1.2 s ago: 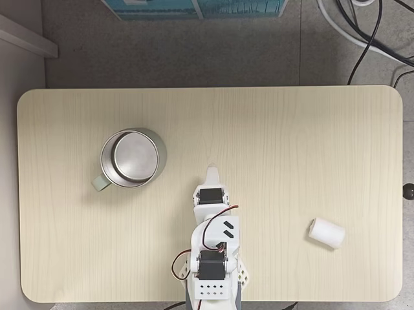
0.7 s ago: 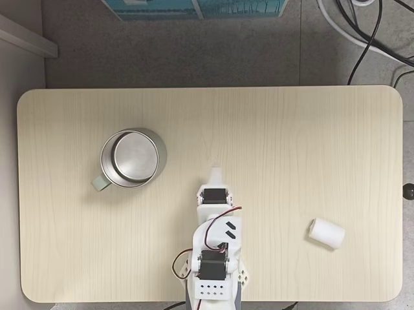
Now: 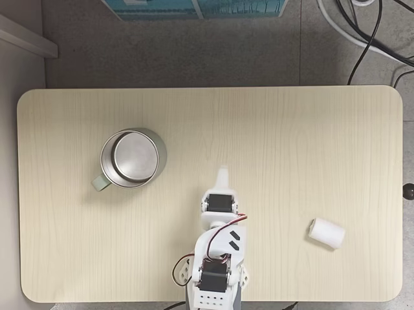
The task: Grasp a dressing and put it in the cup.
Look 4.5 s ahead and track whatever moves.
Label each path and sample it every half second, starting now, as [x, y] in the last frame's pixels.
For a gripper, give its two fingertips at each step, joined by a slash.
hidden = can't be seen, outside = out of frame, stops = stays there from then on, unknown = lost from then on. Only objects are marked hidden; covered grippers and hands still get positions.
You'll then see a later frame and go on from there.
white dressing roll: [327, 233] [327, 233] hidden [327, 233] [327, 233] [331, 230] [336, 226] [346, 212] [303, 173] [192, 161]
white robot gripper: [224, 165]/[223, 169] [279, 182]/[275, 188] [342, 206]/[328, 217] [353, 222]/[330, 236] [343, 228]/[322, 240] [342, 227]/[324, 237] [344, 224]/[329, 233] [351, 210]/[339, 219] [308, 167]/[301, 180] [191, 154]/[193, 169]

